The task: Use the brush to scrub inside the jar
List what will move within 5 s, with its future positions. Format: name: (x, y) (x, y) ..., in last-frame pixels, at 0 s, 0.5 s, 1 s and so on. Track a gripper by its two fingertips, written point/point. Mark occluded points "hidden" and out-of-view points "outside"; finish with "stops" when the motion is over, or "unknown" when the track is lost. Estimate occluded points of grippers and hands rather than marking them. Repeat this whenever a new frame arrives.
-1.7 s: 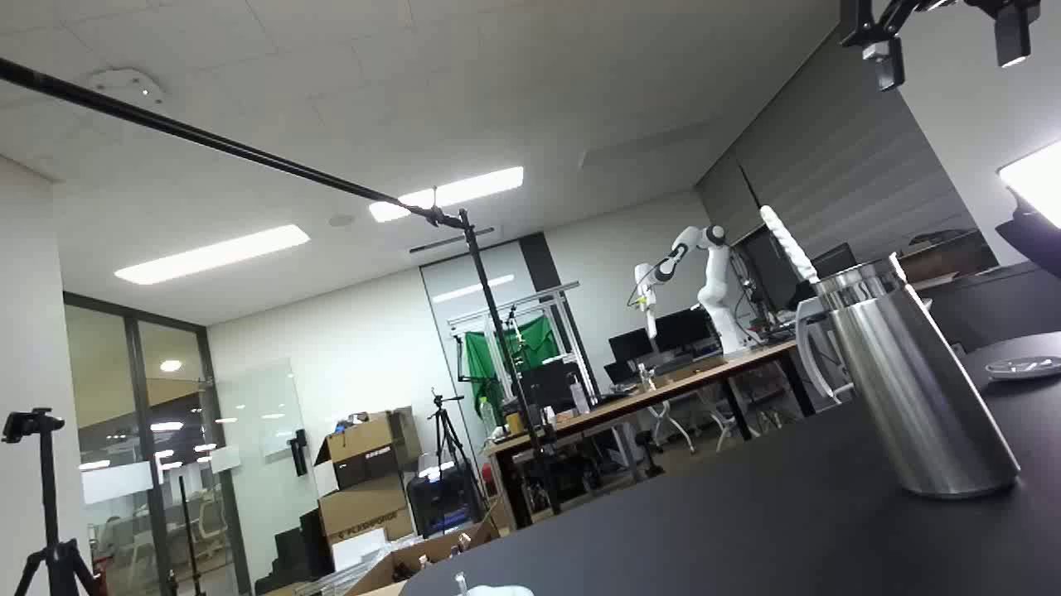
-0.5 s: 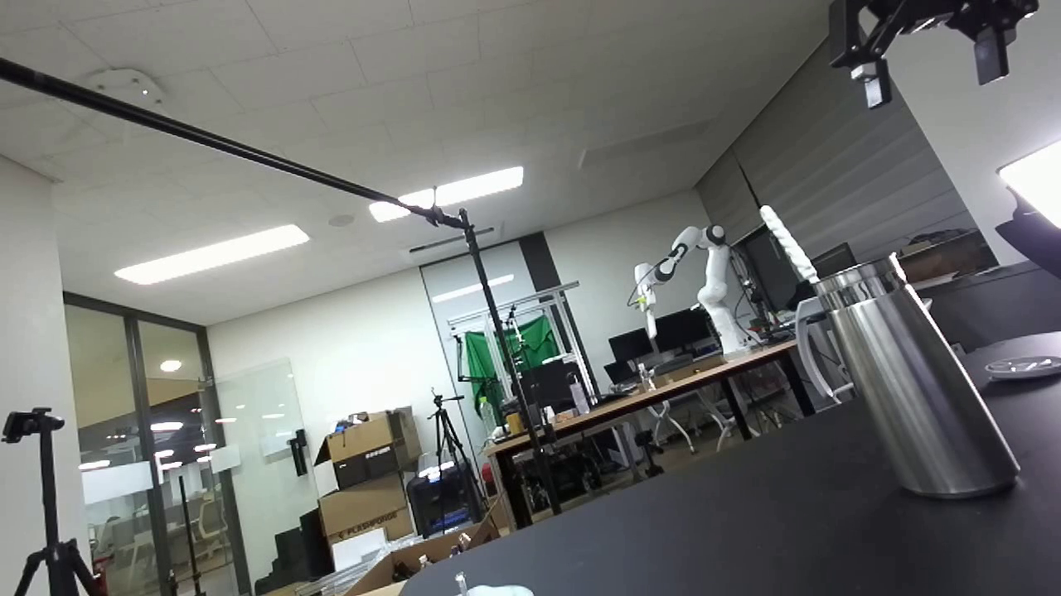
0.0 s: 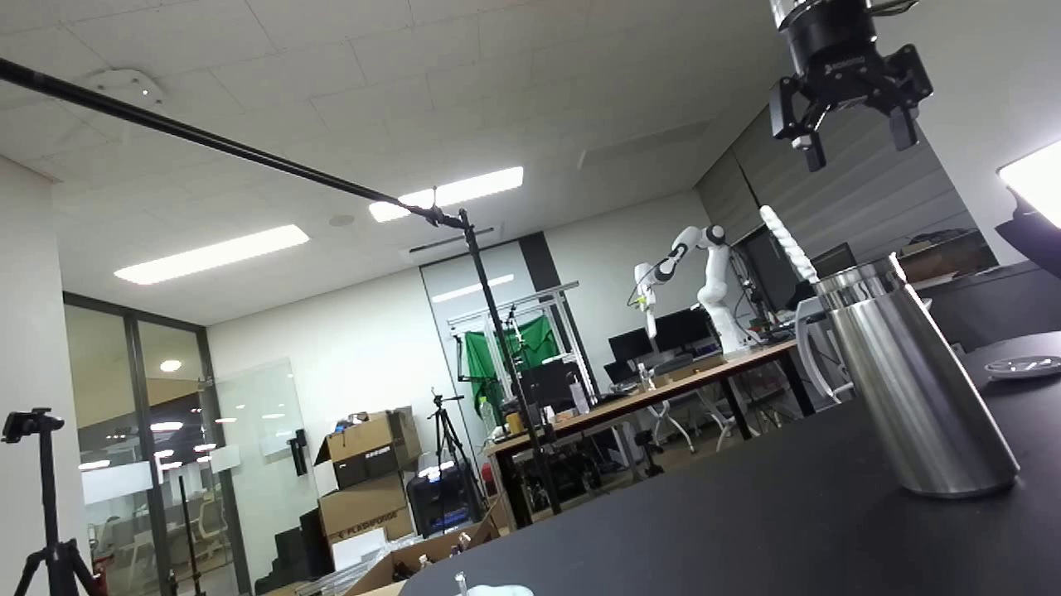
gripper: (903, 148)/(822, 168) (851, 185)/(776, 211) (827, 186)/(753, 214) (806, 220)/(736, 239) (811, 238)/(740, 259) (831, 231)/(760, 264) (830, 228)/(759, 266) (822, 218)/(758, 253) (814, 230)/(785, 246) (802, 235)/(801, 236) (836, 210)/(801, 223)

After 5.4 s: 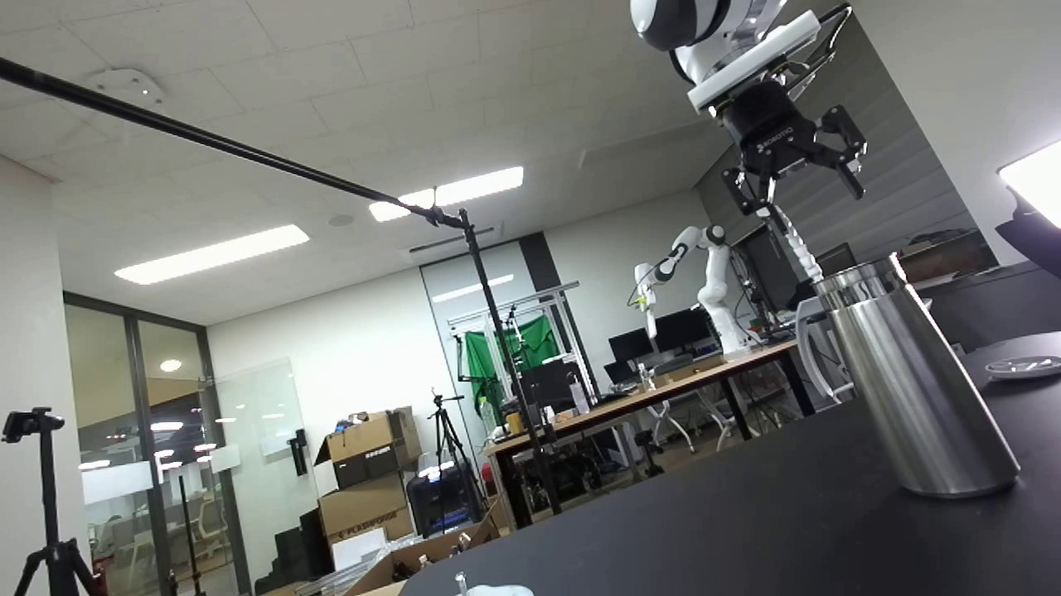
white bottle brush: (850, 323) (850, 323) (853, 322) (859, 320) (860, 318) (868, 305) (877, 293) (851, 242) (852, 233) (862, 260) (858, 258)
gripper: (855, 199)/(788, 231) (846, 204)/(773, 246) (844, 214)/(786, 248) (831, 230)/(809, 242) (816, 236)/(804, 242) (817, 229)/(804, 233) (845, 205)/(832, 207) (814, 143)/(802, 145) (805, 129)/(793, 130) (858, 203)/(846, 204) (805, 134)/(794, 135)

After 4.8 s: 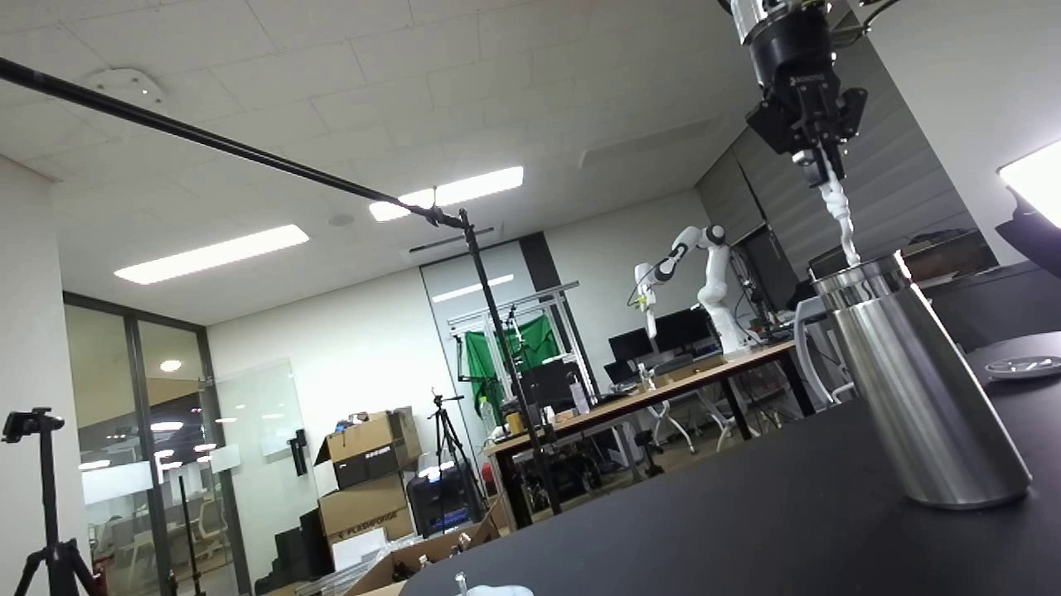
white bottle brush: (867, 276) (845, 231) (882, 288) (845, 223) (837, 212) (839, 221) (867, 253) (900, 298) (861, 244) (883, 271) (904, 301)
stainless steel jar with handle: (913, 384) (913, 384) (922, 387) (927, 386) (930, 385) (932, 383) (938, 381) stops
gripper: (833, 183)/(822, 185) (798, 108)/(787, 109) (867, 198)/(855, 200) (806, 111)/(796, 112) (871, 169)/(858, 171) (846, 175)/(835, 177) (830, 135)/(820, 137) (882, 206)/(871, 209) (821, 126)/(810, 129) (873, 178)/(862, 181) (862, 192)/(851, 195)

